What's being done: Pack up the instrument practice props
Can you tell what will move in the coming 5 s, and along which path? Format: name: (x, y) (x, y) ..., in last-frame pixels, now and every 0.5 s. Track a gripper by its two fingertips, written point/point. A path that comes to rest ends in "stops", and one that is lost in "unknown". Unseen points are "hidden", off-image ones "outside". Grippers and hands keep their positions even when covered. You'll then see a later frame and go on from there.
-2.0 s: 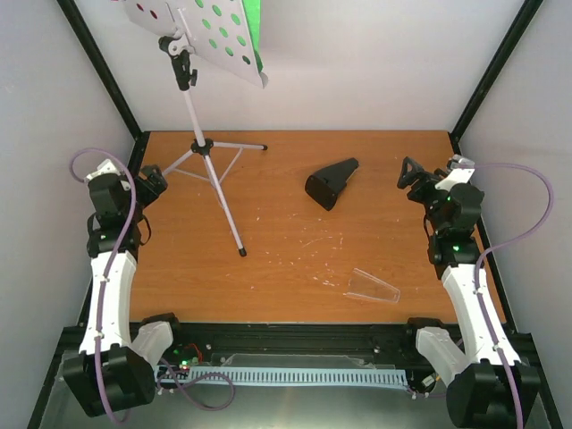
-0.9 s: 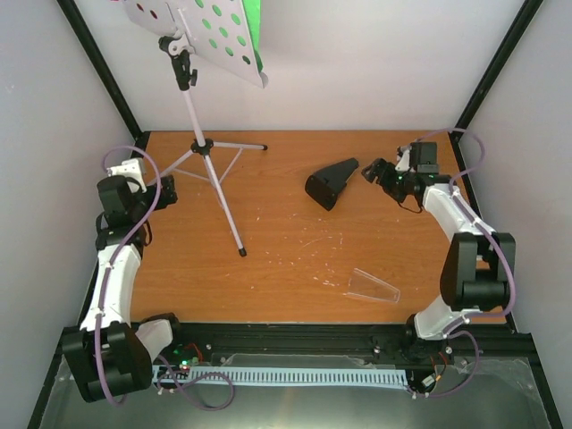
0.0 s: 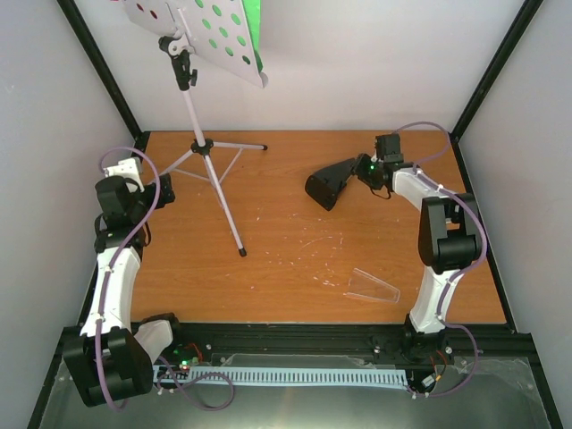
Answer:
black pyramid metronome: (329, 183) (329, 183) (329, 183) (328, 192) (326, 202) (305, 243) (302, 260) stops
robot's left gripper: (134, 184)/(167, 176) (135, 183)/(168, 175) (136, 183)/(169, 175) (136, 183)/(169, 175) (137, 183)/(169, 175) (138, 183)/(171, 175) (154, 189)/(183, 180) (259, 220)/(288, 215) (281, 226)/(311, 223) (286, 227)/(316, 228) (289, 228)/(311, 230)
robot's right gripper: (349, 168)/(361, 177) (349, 173)/(360, 181) (348, 173)/(356, 180) (352, 174)/(353, 175) (347, 186)/(348, 186) (315, 233)/(316, 233) (311, 216)/(338, 224) (355, 221)/(386, 231) (357, 250)/(388, 258) (354, 257)/(384, 265) (353, 261)/(383, 270)

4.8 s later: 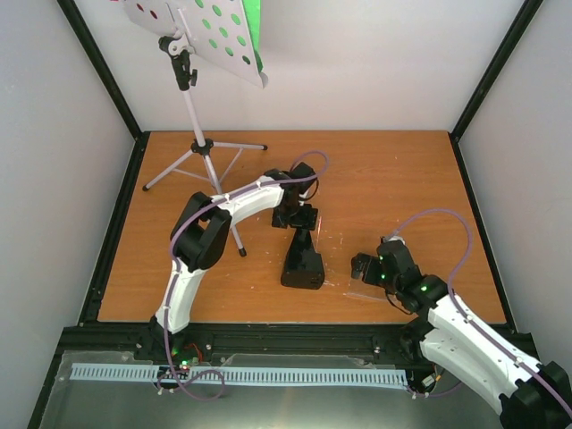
black pyramid metronome: (302, 260) (302, 262) (284, 265) (280, 265) (282, 262) (287, 256) stops
robot's left gripper: (287, 228)/(312, 230) (291, 231)/(310, 234) (292, 228)/(304, 231) (291, 224)/(302, 227) (297, 214)/(306, 222) (296, 215)/(303, 226) (294, 224)/(301, 236) (280, 216)/(298, 242) (254, 249)/(273, 247) (252, 285)/(265, 277) (260, 276)/(269, 271)
robot's right gripper: (353, 260)/(384, 268) (354, 262)/(384, 271) (355, 262)/(386, 271) (357, 255)/(388, 263) (358, 251)/(390, 259) (356, 245)/(386, 253) (353, 244)/(383, 252) (350, 244)/(380, 250) (324, 235)/(350, 237) (309, 238)/(324, 238) (304, 244)/(314, 243)

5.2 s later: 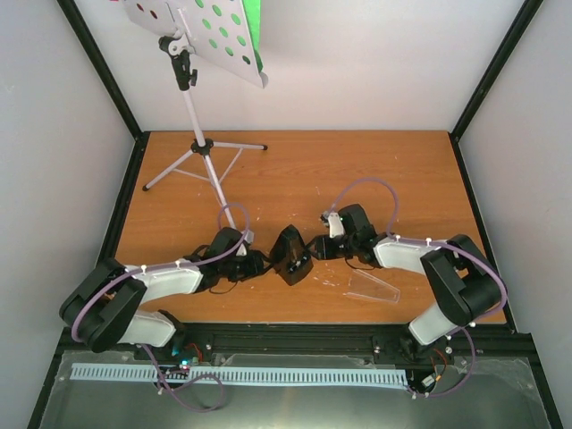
robot's left gripper: (262, 268)/(272, 264) (269, 250)/(281, 248) (237, 210)/(261, 205) (197, 159)/(226, 162) (201, 177)/(230, 181) (199, 175)/(228, 179) (199, 174)/(228, 180) (199, 174)/(228, 180) (199, 174)/(228, 180) (213, 175)/(239, 184) (271, 205)/(278, 220)
robot's right gripper: (304, 250)/(314, 249) (310, 268)/(320, 266) (317, 252)/(340, 240) (295, 238)/(310, 210) (278, 254)/(290, 224) (282, 253)/(296, 225) (283, 250)/(295, 228) (281, 255)/(293, 230) (281, 254)/(293, 231) (284, 251)/(293, 233) (285, 251)/(294, 234)

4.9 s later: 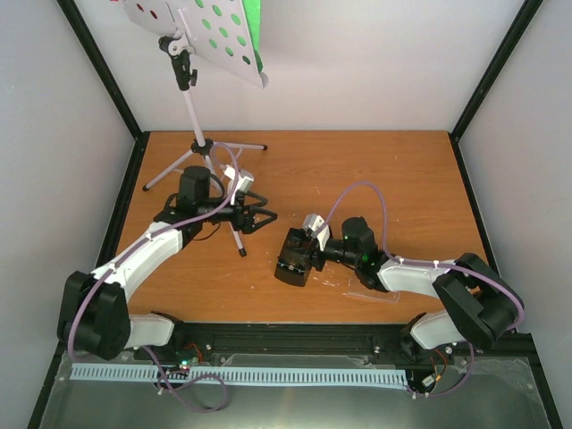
robot's left gripper: (267, 202)/(276, 216) (286, 222)/(288, 235) (287, 224)/(289, 236) (268, 204)/(282, 226) (273, 234)/(292, 255) (281, 231)/(299, 252) (287, 234)/(298, 248) (286, 233)/(301, 251) (276, 261)/(295, 276) (283, 263)/(300, 278) (307, 244)/(320, 267)
robot's right gripper: (285, 251)/(294, 234) (285, 251)/(294, 233) (283, 250)/(294, 230) (297, 242)/(315, 214) (327, 231)/(356, 218) (334, 228)/(365, 221) (338, 227)/(369, 222) (338, 228)/(369, 223) (325, 247)/(349, 247) (310, 241)/(332, 241) (360, 213)/(391, 221)

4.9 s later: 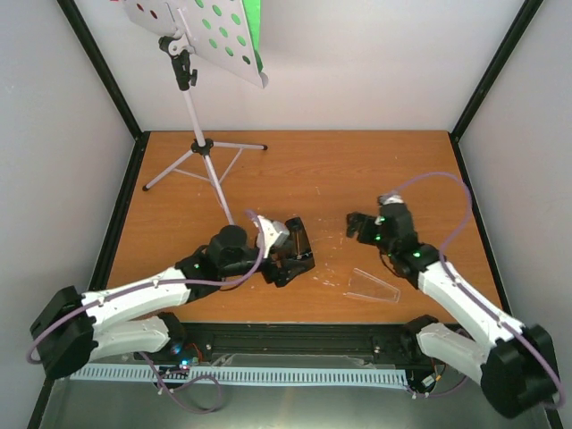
clear plastic metronome cover: (371, 287) (371, 287) (371, 287) (371, 287) (370, 285) (364, 253) (351, 187) (350, 200) (350, 201) (346, 214) (331, 244)
robot's left gripper: (294, 244)/(309, 266) (355, 270)/(360, 288) (358, 284)/(360, 298) (356, 290)/(358, 301) (355, 296)/(356, 298) (360, 276)/(360, 277) (344, 203)/(344, 203) (333, 215)/(333, 215) (332, 216)/(332, 217) (333, 214)/(332, 219) (284, 206)/(295, 214)
robot's right gripper: (348, 217)/(379, 223) (398, 214)/(431, 230) (398, 219)/(430, 235) (395, 223)/(426, 239) (395, 222)/(426, 239) (412, 206)/(447, 223) (394, 188)/(425, 194) (363, 183)/(378, 178) (352, 191)/(359, 186) (353, 196)/(359, 191) (326, 244)/(339, 236)

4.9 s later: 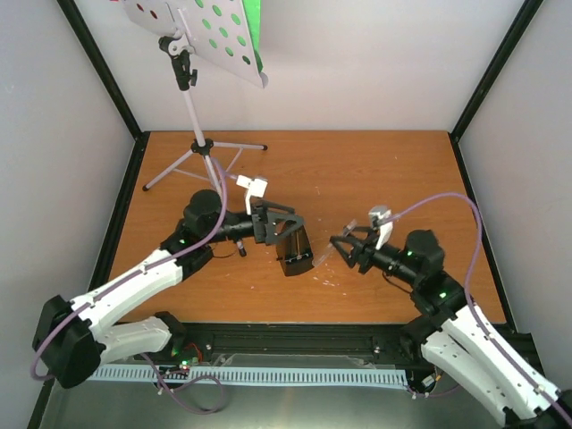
clear plastic metronome cover: (334, 244) (317, 245) (304, 246) (302, 247) (301, 246) stops
robot's left gripper: (293, 210)/(303, 219) (255, 177)/(275, 186) (246, 179)/(270, 190) (242, 180)/(267, 192) (245, 181)/(268, 194) (247, 182)/(269, 195) (253, 184)/(273, 199) (280, 208)/(290, 219) (286, 218)/(291, 224) (282, 212)/(291, 222) (285, 207)/(301, 231)
robot's right gripper: (332, 237)/(344, 229) (306, 246)/(324, 236) (291, 245)/(310, 238) (291, 245)/(311, 239) (291, 244)/(310, 238) (290, 240)/(309, 235) (287, 241)/(307, 234) (285, 241)/(305, 233) (284, 242)/(304, 233) (284, 256)/(313, 238) (328, 240)/(361, 227)

